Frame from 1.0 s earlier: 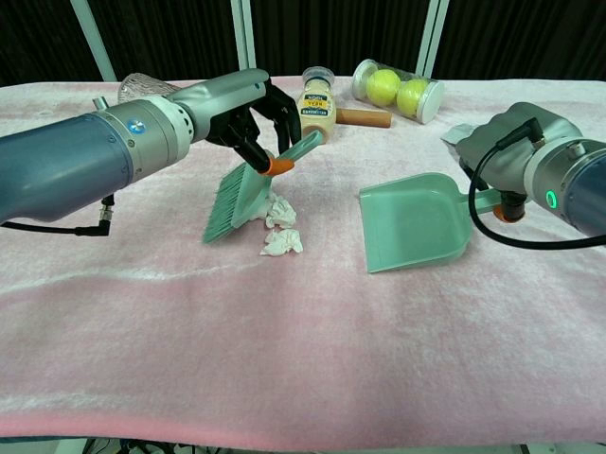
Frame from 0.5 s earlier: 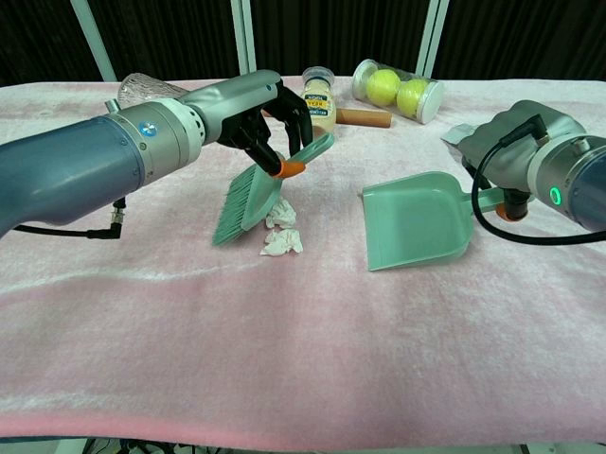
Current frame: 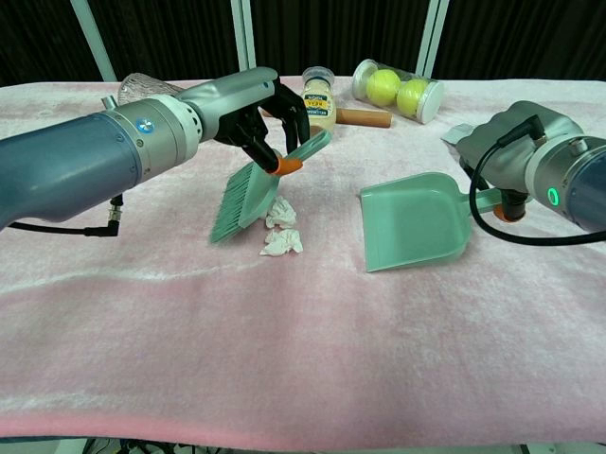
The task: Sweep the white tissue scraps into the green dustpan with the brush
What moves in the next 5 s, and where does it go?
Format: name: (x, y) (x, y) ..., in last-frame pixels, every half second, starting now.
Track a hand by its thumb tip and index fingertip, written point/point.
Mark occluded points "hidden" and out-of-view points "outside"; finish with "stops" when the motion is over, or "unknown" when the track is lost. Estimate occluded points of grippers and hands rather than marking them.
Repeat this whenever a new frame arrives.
green hand brush: (258, 188) (261, 191) (291, 198) (348, 192) (395, 173) (332, 160) (354, 188) (407, 199) (440, 185) (430, 152) (367, 135)
crumpled white tissue: (282, 242) (282, 242) (288, 242) (319, 240) (357, 243) (357, 242) (362, 242) (384, 244) (415, 245) stops
crumpled white tissue: (280, 213) (280, 213) (289, 212) (326, 205) (342, 204) (335, 202) (349, 205) (392, 209) (424, 213) stops
crumpled white tissue: (261, 204) (261, 204) hidden (309, 206) (327, 215) (326, 216) (333, 216) (365, 219) (403, 222) stops
left robot hand: (301, 164)/(292, 155) (305, 166)/(295, 158) (335, 172)/(324, 163) (398, 166)/(383, 157) (444, 140)/(427, 131) (375, 128)/(362, 120) (398, 160)/(384, 152) (454, 170)/(438, 159) (488, 151)/(470, 141) (475, 112)/(457, 105) (415, 104)/(402, 95)
right robot hand: (495, 209)/(484, 190) (490, 208)/(479, 189) (489, 209)/(480, 191) (493, 211)/(483, 193) (494, 210)/(484, 192) (491, 213)/(481, 195) (494, 212)/(484, 193) (500, 211)/(490, 192) (504, 215)/(493, 196) (499, 217)/(489, 198) (505, 220)/(494, 200)

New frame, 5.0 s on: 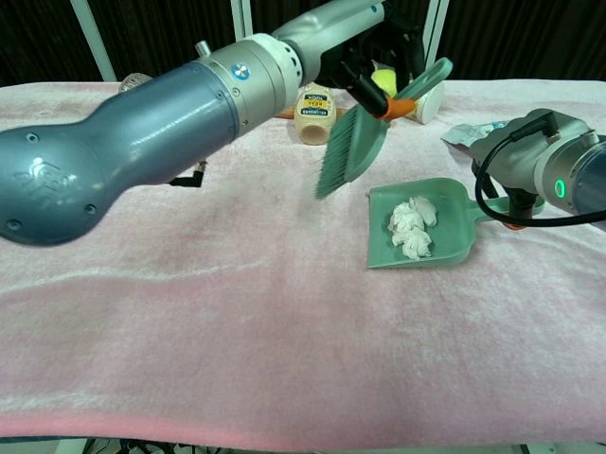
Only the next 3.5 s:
green hand brush: (367, 135) (246, 153) (166, 181) (157, 204) (159, 209) stops
green dustpan: (433, 222) (439, 223) (442, 229) (444, 231) (448, 241) (450, 246) stops
crumpled white tissue: (413, 244) (418, 244) (420, 248) (422, 250) (427, 260) (429, 265) stops
crumpled white tissue: (423, 210) (427, 211) (429, 216) (430, 218) (435, 224) stops
crumpled white tissue: (405, 219) (406, 220) (408, 224) (409, 227) (410, 236) stops
left robot hand: (415, 104)/(402, 95) (292, 148)/(287, 133) (217, 185)/(210, 168) (188, 193)/(200, 158) (175, 185)/(191, 146) (159, 180)/(177, 134) (114, 175)/(141, 111) outside
right robot hand: (505, 220)/(494, 200) (510, 221)/(501, 201) (513, 228)/(503, 208) (515, 233)/(505, 211) (525, 240)/(499, 201) (553, 235)/(509, 170) (604, 201)/(552, 106) outside

